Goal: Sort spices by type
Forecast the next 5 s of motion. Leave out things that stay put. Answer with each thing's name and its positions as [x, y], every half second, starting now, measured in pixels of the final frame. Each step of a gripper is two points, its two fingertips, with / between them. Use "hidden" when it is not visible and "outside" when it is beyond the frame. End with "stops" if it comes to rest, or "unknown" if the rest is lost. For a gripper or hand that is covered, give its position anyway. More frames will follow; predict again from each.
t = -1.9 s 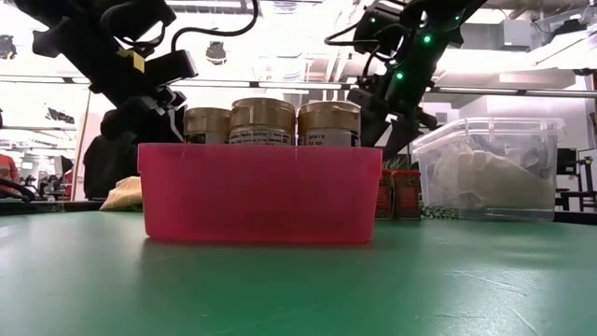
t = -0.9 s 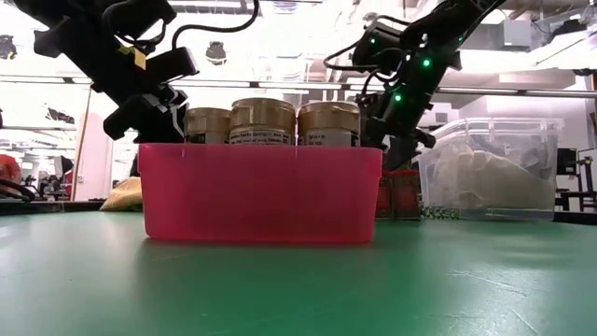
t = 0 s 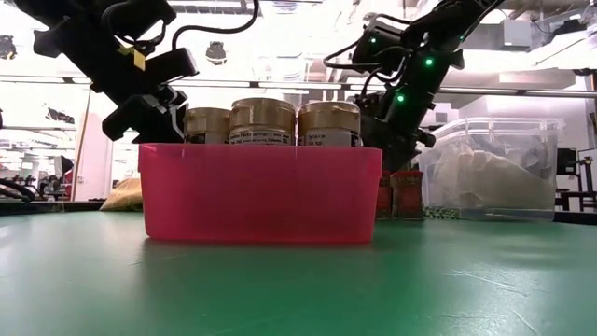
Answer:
red spice tin: [379, 194] [386, 180] [362, 136] hidden hidden hidden hidden hidden hidden hidden hidden
robot's left gripper: [205, 151]/[199, 159] [205, 151]/[199, 159] [199, 156]/[192, 165] [206, 150]/[202, 157] [205, 150]/[202, 157] [206, 149]/[203, 155] [206, 149]/[203, 155] [209, 149]/[203, 155] [215, 144]/[204, 151] [211, 147]/[196, 152] [206, 152]/[189, 158]
robot's right gripper: [364, 182]/[382, 182] [368, 162]/[384, 162] [348, 121]/[364, 120] [320, 110]/[337, 112] [313, 152]/[331, 154] [306, 160]/[327, 162] [338, 136]/[359, 140] [385, 153]/[409, 151] [382, 156]/[419, 157] [388, 181]/[428, 175] [380, 179]/[421, 175]

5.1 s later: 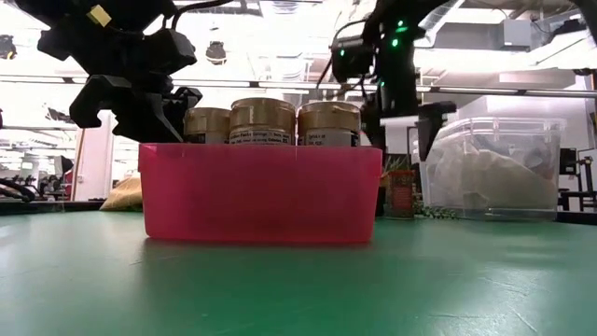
red spice tin: [399, 195] [399, 195] [398, 195] [393, 195] [392, 193] [379, 168] hidden hidden hidden hidden hidden
robot's left gripper: [208, 150]/[191, 156] [209, 149]/[193, 155] [207, 151]/[190, 157] [207, 151]/[190, 157] [205, 153]/[188, 159] [206, 152]/[189, 158] [214, 145]/[198, 152] [230, 125]/[224, 133] [226, 129]/[223, 135] [230, 124]/[228, 128] [232, 121]/[230, 126]
robot's right gripper: [382, 168]/[423, 162] [374, 167]/[414, 163] [373, 182]/[414, 179] [372, 183]/[405, 182] [375, 183]/[400, 183] [359, 152]/[383, 154] [315, 110]/[333, 113] [312, 148]/[318, 139] [315, 156]/[315, 147] [316, 160]/[315, 152] [315, 161]/[316, 152]

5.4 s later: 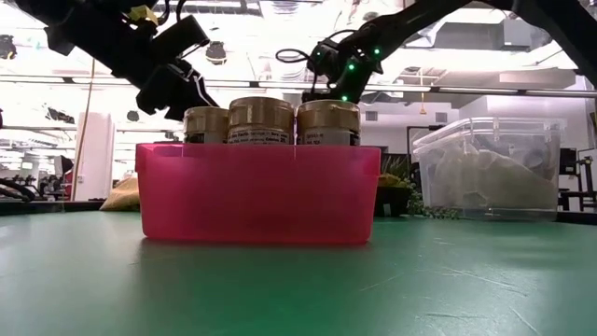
robot's left gripper: [231, 121]/[230, 126] [222, 81]/[225, 78] [219, 102]/[221, 99] [201, 89]/[202, 82] [188, 85]/[188, 75] [181, 91]/[178, 79] [160, 94]/[155, 83] [152, 94]/[141, 79] [153, 89]/[142, 76] [154, 90]/[145, 80] [152, 99]/[141, 99]
robot's right gripper: [316, 157]/[321, 149] [323, 99]/[331, 100] [364, 74]/[372, 84] [432, 28]/[433, 49] outside/[466, 23] outside outside outside/[481, 26] [515, 15]/[478, 41] [511, 46]/[475, 61] [512, 70]/[475, 77]

